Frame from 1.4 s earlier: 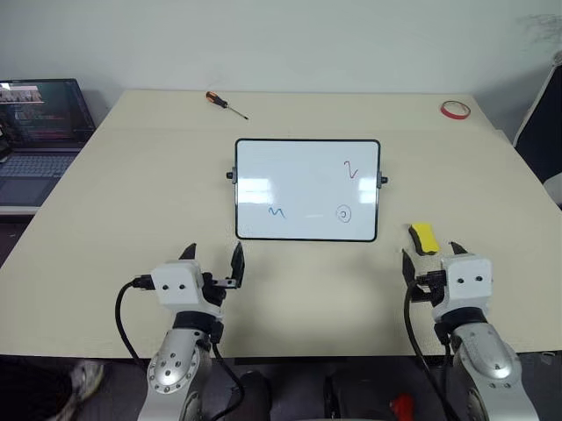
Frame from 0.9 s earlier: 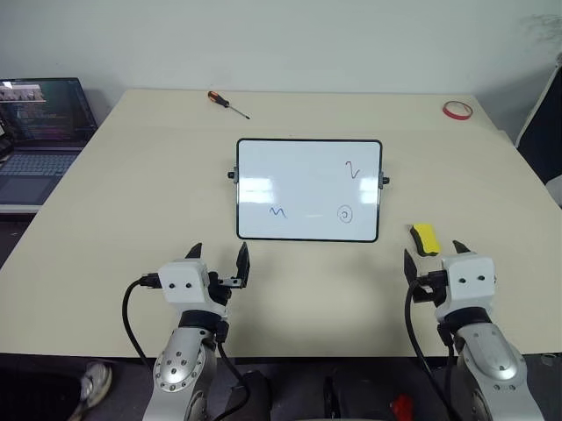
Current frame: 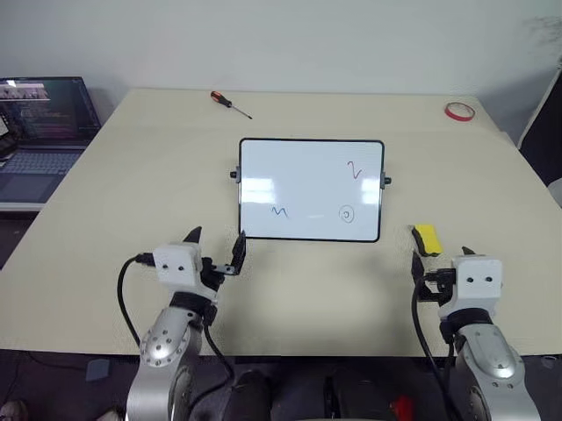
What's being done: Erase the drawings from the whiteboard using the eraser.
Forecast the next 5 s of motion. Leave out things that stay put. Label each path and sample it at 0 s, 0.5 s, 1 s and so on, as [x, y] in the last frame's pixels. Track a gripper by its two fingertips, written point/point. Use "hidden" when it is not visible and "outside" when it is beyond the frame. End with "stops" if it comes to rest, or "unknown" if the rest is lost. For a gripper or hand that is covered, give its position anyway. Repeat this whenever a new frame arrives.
left gripper: [201, 226]/[244, 230] [243, 217]/[278, 234] [286, 208]/[311, 238] [312, 203]/[332, 240] [325, 214]/[345, 250] [327, 220]/[346, 257] stops
right gripper: [414, 250]/[463, 246] [411, 242]/[457, 238] [408, 234]/[451, 230] [403, 228]/[445, 225] [401, 227]/[442, 224] [402, 225]/[441, 224] [403, 226]/[441, 225] [404, 226]/[442, 225] [402, 229]/[439, 227] [405, 229]/[436, 226] [410, 227]/[434, 225]

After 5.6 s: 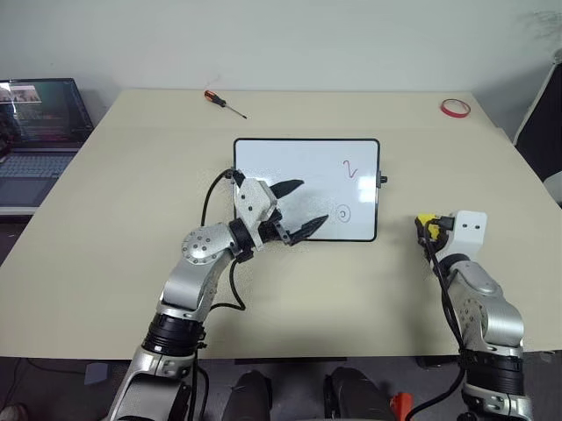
yellow and black eraser: [429, 230] [429, 171] [402, 142] [374, 149] [354, 157] [359, 167] [368, 188] [371, 198] [389, 232] [393, 243] [366, 216]
left gripper: [304, 182]/[328, 215] [288, 183]/[315, 211] [288, 184]/[315, 212] [287, 183]/[314, 211] [286, 183]/[313, 212] [286, 185]/[313, 213] [283, 189]/[310, 216] [279, 195]/[307, 222] [273, 215]/[302, 242] [270, 225]/[300, 253] [272, 219]/[303, 247]
right gripper: [416, 218]/[438, 218] [415, 161]/[440, 160] [386, 133]/[412, 136] [359, 143]/[383, 143] [340, 151]/[363, 151] [345, 163]/[367, 161] [355, 186]/[376, 182] [357, 195]/[379, 192] [372, 229]/[395, 224] [375, 240]/[398, 234] [349, 215]/[372, 207]

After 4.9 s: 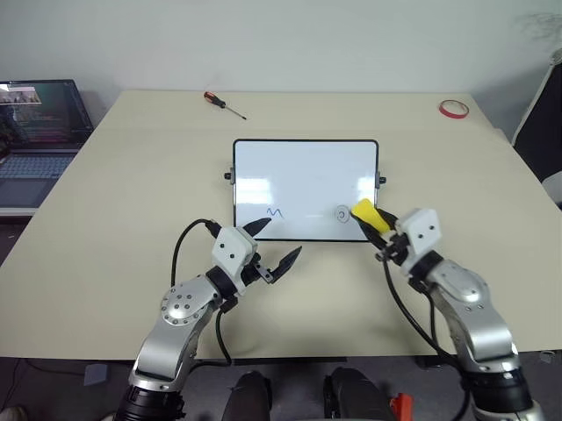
yellow and black eraser: [371, 217] [347, 213] [356, 224] [361, 230] [355, 224] [360, 231] [377, 249] [383, 261] [373, 242] [303, 209] [278, 202]
left gripper: [271, 218]/[302, 246] [274, 219]/[305, 248] [276, 216]/[306, 245] [278, 215]/[308, 245] [279, 215]/[309, 245] [278, 216]/[309, 245] [267, 220]/[299, 246] [255, 227]/[290, 250] [219, 239]/[258, 250] stops
right gripper: [353, 215]/[377, 208] [334, 214]/[352, 204] [342, 225]/[361, 215] [348, 231]/[366, 221] [343, 226]/[361, 215] [347, 233]/[365, 222] [361, 250]/[381, 239] [365, 262]/[385, 250] [356, 243]/[376, 232] [288, 212]/[306, 199] [266, 206]/[281, 192]

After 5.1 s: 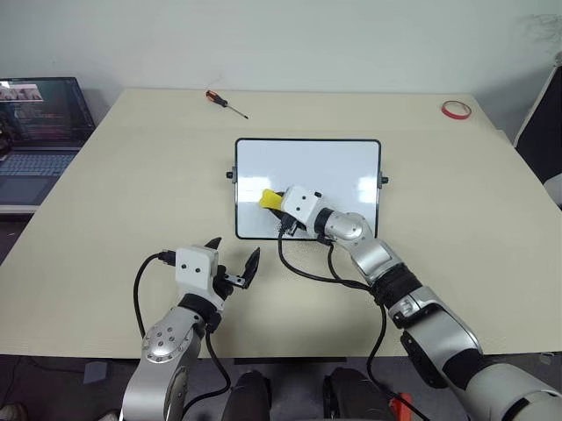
yellow and black eraser: [276, 202] [286, 209] [303, 218] [273, 199] [276, 212] [311, 219] [377, 235] [435, 251] [440, 252] [440, 257] [439, 258]
left gripper: [221, 237]/[260, 247] [222, 236]/[260, 246] [223, 238]/[262, 248] [225, 237]/[262, 248] [226, 235]/[263, 246] [243, 221]/[279, 237] [287, 221]/[314, 249] [335, 231]/[347, 274] [340, 240]/[343, 285] [334, 241]/[339, 284] [329, 233]/[337, 276]
right gripper: [265, 206]/[279, 192] [277, 214]/[290, 198] [294, 224]/[306, 208] [264, 203]/[277, 189] [268, 218]/[278, 202] [299, 223]/[313, 208] [362, 235]/[381, 226] [419, 245]/[440, 242] [424, 243]/[444, 242] [423, 248]/[445, 246] [423, 245]/[451, 246]

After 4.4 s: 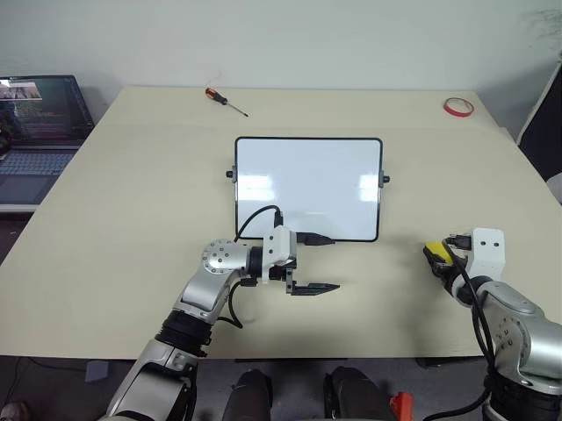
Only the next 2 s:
left gripper: [335, 242]/[340, 286] [330, 235]/[338, 278] [325, 227]/[335, 269] [286, 218]/[310, 248] [219, 243]/[257, 250]
right gripper: [423, 249]/[444, 246] [423, 246]/[450, 246] [423, 243]/[456, 245] [430, 243]/[473, 248] [447, 268]/[497, 271]

